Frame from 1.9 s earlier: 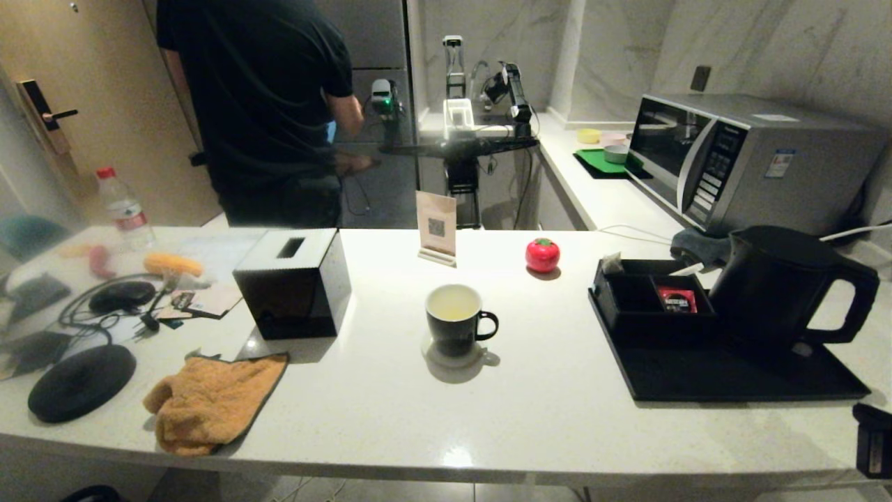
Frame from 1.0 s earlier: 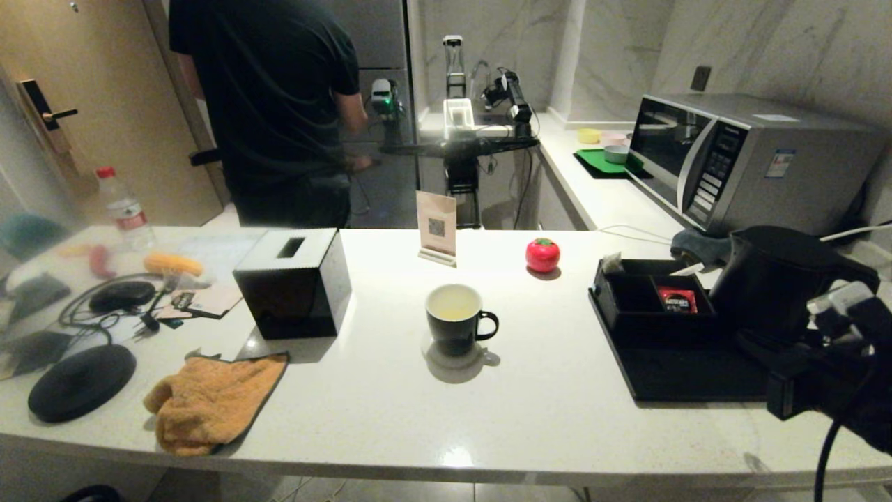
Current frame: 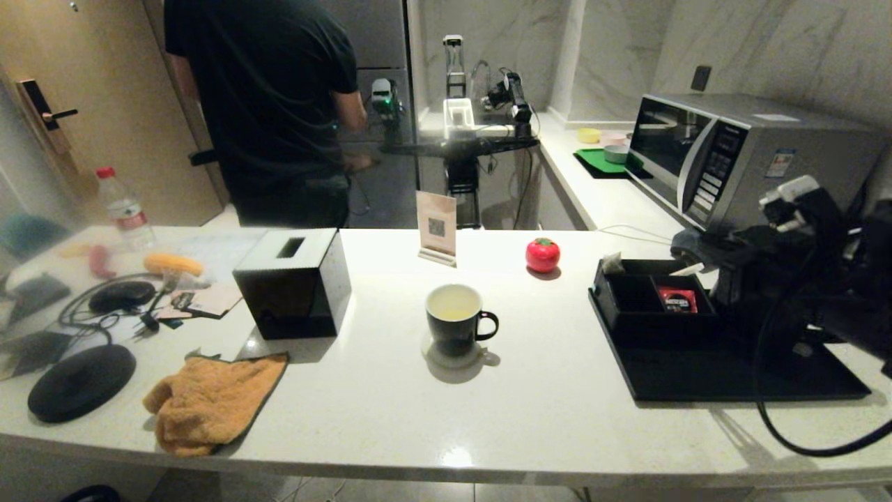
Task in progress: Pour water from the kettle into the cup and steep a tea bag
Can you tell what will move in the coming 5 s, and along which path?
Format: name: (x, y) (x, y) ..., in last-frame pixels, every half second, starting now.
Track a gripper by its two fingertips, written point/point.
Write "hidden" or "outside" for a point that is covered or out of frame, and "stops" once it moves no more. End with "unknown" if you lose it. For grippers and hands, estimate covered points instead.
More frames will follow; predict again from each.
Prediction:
robot's right gripper: (700, 241)/(702, 241) (671, 211)/(672, 211) (648, 208)/(649, 208) (636, 223)/(637, 223) (624, 233)/(637, 233) (611, 241)/(651, 240) (603, 248)/(654, 250) (593, 254)/(648, 256) (591, 255)/(647, 256) (592, 254)/(648, 256) (599, 256)/(636, 257)

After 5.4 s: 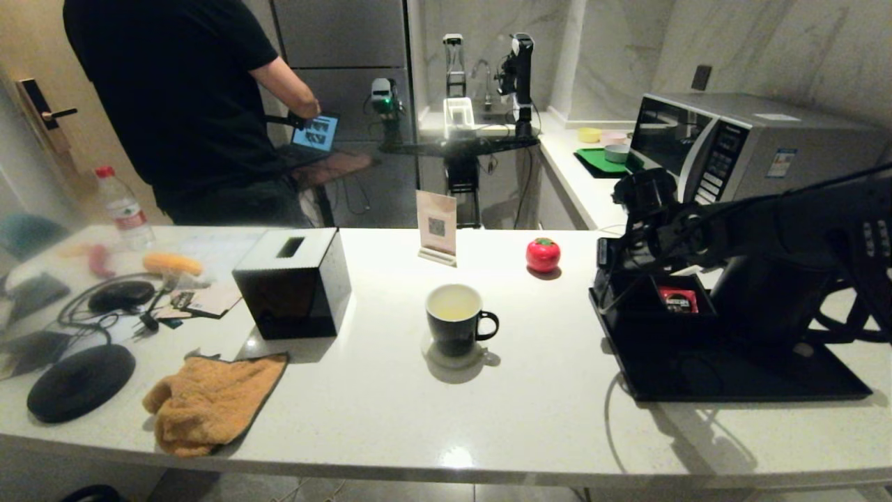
tea bag with string and green tag: hidden hidden (617, 251) (620, 227) (609, 206) (587, 190) (561, 177) (533, 176) (515, 178) (504, 185) (499, 191)
robot's right gripper: (617, 257)/(619, 257) (619, 255)/(621, 255) (625, 245)/(627, 245) (627, 226)/(629, 226) (613, 196)/(615, 196) (592, 173)/(594, 173) (566, 157)/(568, 157) (529, 153)/(531, 153) (513, 152)/(516, 152) (503, 162)/(505, 162) (503, 168)/(505, 168)

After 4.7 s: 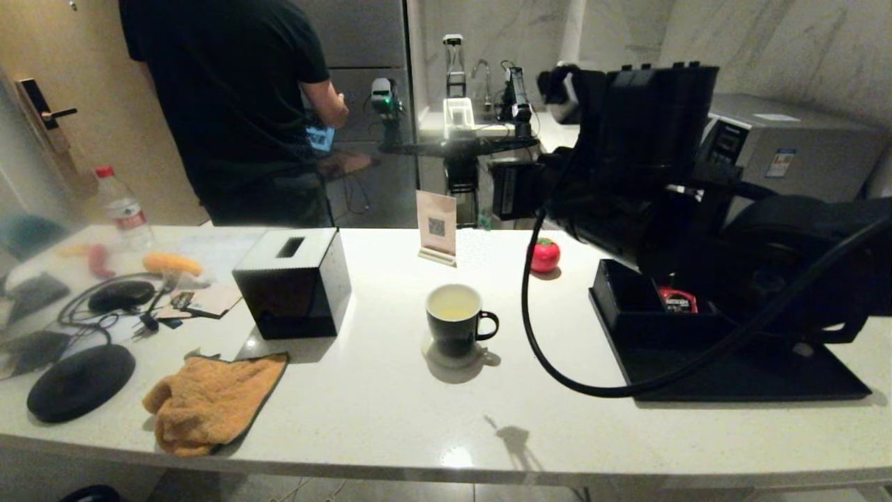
tea bag with string and green tag: (499, 188) (499, 195) (498, 203) (496, 194) (494, 184) (494, 180) (480, 176) (455, 175) (438, 182) stops
robot's left gripper: outside outside outside (125, 369)/(127, 370) (292, 294)/(294, 295) (371, 260)/(392, 271) (404, 239)/(448, 262) (415, 214)/(469, 238) (415, 214)/(471, 239) (414, 213)/(471, 239) (413, 207)/(471, 232)
robot's right gripper: (504, 167)/(506, 167) (502, 175)/(504, 174) (500, 186)/(502, 186) (497, 174)/(499, 174) (496, 164)/(499, 164) (500, 159)/(502, 158) (494, 158)/(496, 158) (460, 165)/(462, 165) (437, 174)/(440, 174) (439, 188)/(442, 187) (439, 186)/(442, 186)

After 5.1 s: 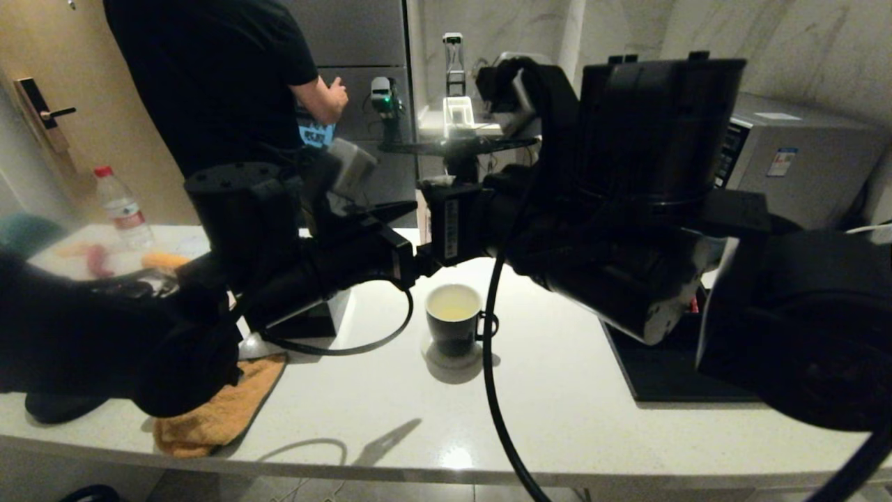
tea bag with string and green tag: (439, 187) (437, 189) (438, 196) (443, 214) (448, 231) (452, 241) (454, 247) (455, 252) (410, 276) (395, 296) (423, 304)
robot's left gripper: (413, 207)/(471, 232) (417, 208)/(469, 231) (439, 216)/(447, 220) stops
robot's right gripper: (439, 186)/(442, 186) (438, 187)/(441, 186) (435, 190)/(438, 189) (435, 194)/(437, 193) (449, 228)/(451, 228) (454, 239)/(456, 238) (457, 250)/(459, 249) (456, 253)/(459, 252) (443, 277)/(482, 263) (435, 285)/(502, 259) (467, 275)/(547, 251)

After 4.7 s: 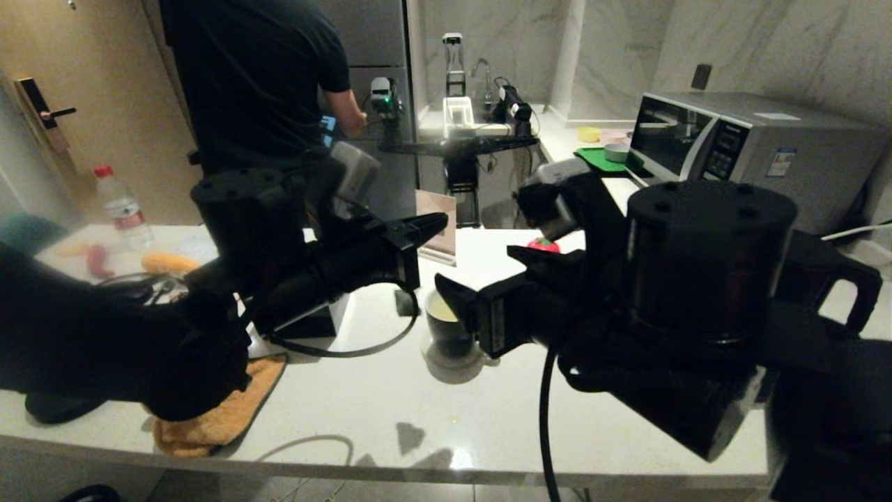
tea bag with string and green tag: (406, 301) (438, 307) (471, 312) (405, 303) (391, 310) (408, 326) (423, 340) (410, 343) (452, 339) (342, 325) (383, 346)
robot's left gripper: (444, 218)/(446, 218) (444, 217)/(445, 218) (443, 217)/(444, 218) (442, 214)/(444, 215) (442, 230)/(444, 230) (442, 237)/(444, 238) (435, 254)/(436, 255) stops
robot's right gripper: (440, 275)/(515, 249) (489, 275)/(571, 253) (571, 241)/(655, 225) (668, 228)/(717, 222) (795, 188)/(797, 188) outside outside outside outside outside outside

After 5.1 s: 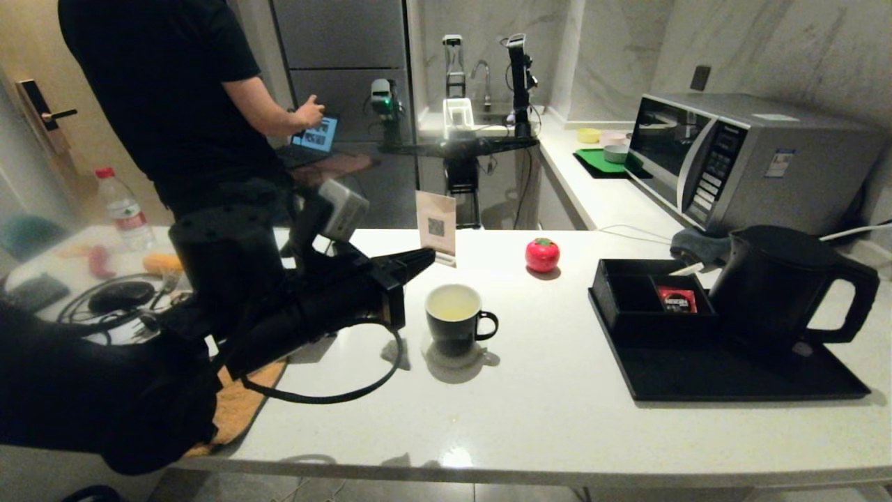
tea bag with string and green tag: (394, 351) (357, 362) (367, 343) (380, 322) (410, 297) (431, 286) (424, 294) (441, 301) (451, 312) stops
robot's left gripper: (431, 253)/(432, 254) (418, 268)/(419, 269) (409, 254)/(411, 255) (415, 235)/(417, 236) (422, 204)/(424, 205) (436, 199)/(438, 200) (449, 206)/(450, 206) (455, 231)/(457, 231) (462, 243)/(464, 244) (466, 258)/(467, 258) (465, 260)/(467, 260)

